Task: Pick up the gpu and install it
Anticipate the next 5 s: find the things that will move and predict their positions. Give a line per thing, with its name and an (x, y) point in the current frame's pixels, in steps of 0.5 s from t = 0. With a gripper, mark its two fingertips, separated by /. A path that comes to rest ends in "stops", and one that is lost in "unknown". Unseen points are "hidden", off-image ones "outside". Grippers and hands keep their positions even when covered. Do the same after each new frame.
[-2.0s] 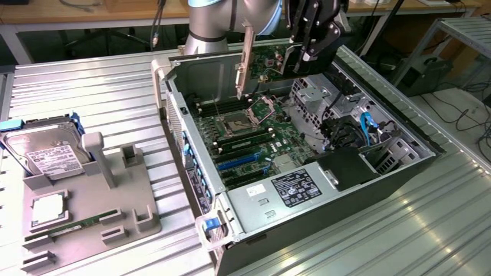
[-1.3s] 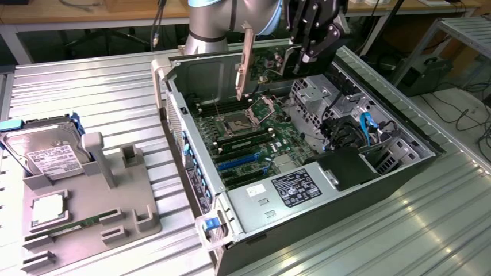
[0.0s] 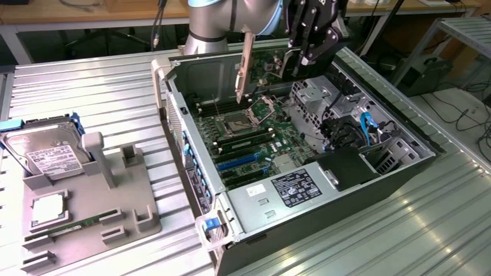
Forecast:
green graphics card with black fan: (288, 65) (287, 66) (286, 67) (286, 68) (286, 68) (285, 69) (285, 70) (284, 71) stops
gripper: (293, 68)/(298, 75) (292, 70)/(298, 76) (292, 71)/(297, 77) (291, 71)/(297, 78) (291, 72)/(296, 79) (290, 73)/(296, 80) (290, 74)/(295, 81) stops

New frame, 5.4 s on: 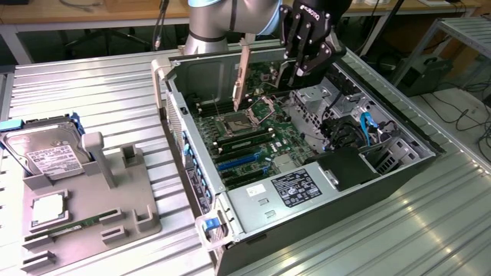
green graphics card with black fan: (282, 74) (282, 75) (282, 76) (281, 77) (281, 78) (281, 79) (280, 80) (280, 81) (280, 82) stops
gripper: (288, 78)/(294, 84) (288, 79)/(293, 86) (288, 79)/(293, 86) (288, 80)/(293, 86) (287, 81)/(293, 88) (287, 82)/(292, 89) (287, 84)/(292, 91) (287, 85)/(292, 92) stops

